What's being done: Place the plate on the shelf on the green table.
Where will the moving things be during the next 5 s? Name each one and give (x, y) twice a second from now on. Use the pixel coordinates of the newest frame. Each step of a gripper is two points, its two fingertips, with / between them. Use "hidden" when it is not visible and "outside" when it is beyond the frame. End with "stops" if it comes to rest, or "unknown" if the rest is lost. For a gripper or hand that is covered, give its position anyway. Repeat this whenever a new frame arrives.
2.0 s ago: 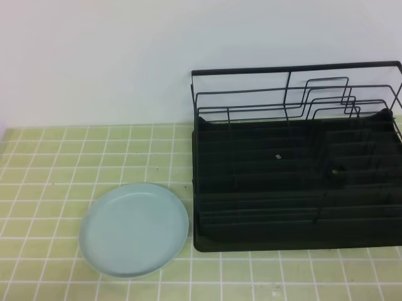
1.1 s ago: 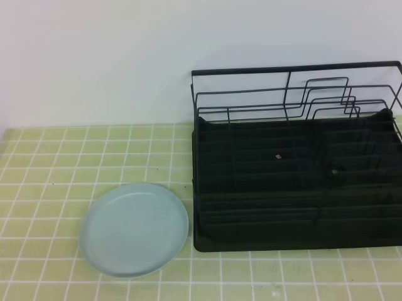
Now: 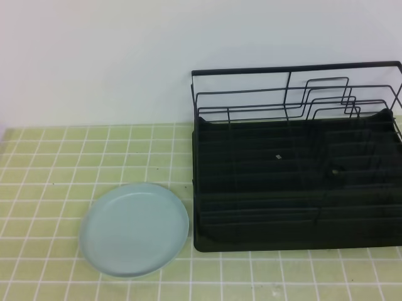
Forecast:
light blue plate: (134, 230) (134, 230) (134, 230) (134, 230) (134, 230) (134, 230) (134, 230) (134, 230) (131, 231) (108, 170) (188, 105)
left gripper: outside outside outside outside (41, 203)/(38, 227) (78, 186)/(79, 211) (102, 185)/(99, 212) (106, 196)/(98, 221) (104, 201)/(89, 224) (71, 140)/(60, 157) (123, 72)/(117, 95)

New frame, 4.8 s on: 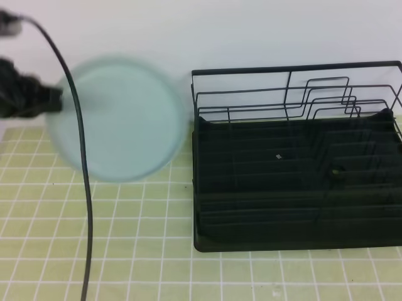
light blue plate: (117, 119) (296, 84) (386, 90) (399, 77) (394, 33) (382, 34) (368, 64) (356, 79) (348, 99) (345, 111) (341, 117)
left gripper: (62, 93)/(60, 108) (216, 40)/(201, 76) (332, 24)/(316, 77) (387, 29)/(352, 90) (320, 18)/(295, 60) (216, 39)/(211, 62) (135, 86)/(131, 101) (113, 119)/(103, 142) (111, 119)/(100, 145) stops
right gripper: outside outside outside outside outside outside (368, 55)/(376, 50) (356, 63)/(365, 58) (343, 80)/(352, 76) (334, 93)/(343, 88) (331, 95)/(332, 82)

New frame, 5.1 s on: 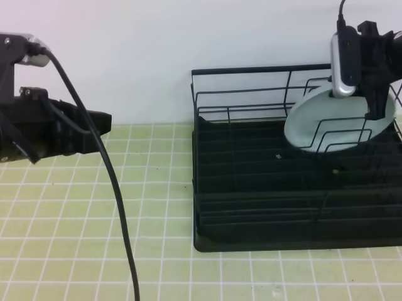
left gripper: (111, 117)/(100, 145) (101, 106)/(94, 136) (42, 60)/(35, 137) outside outside outside outside outside outside outside outside
right gripper: (331, 95)/(330, 80) (341, 63)/(342, 38) outside outside outside outside outside outside outside outside outside

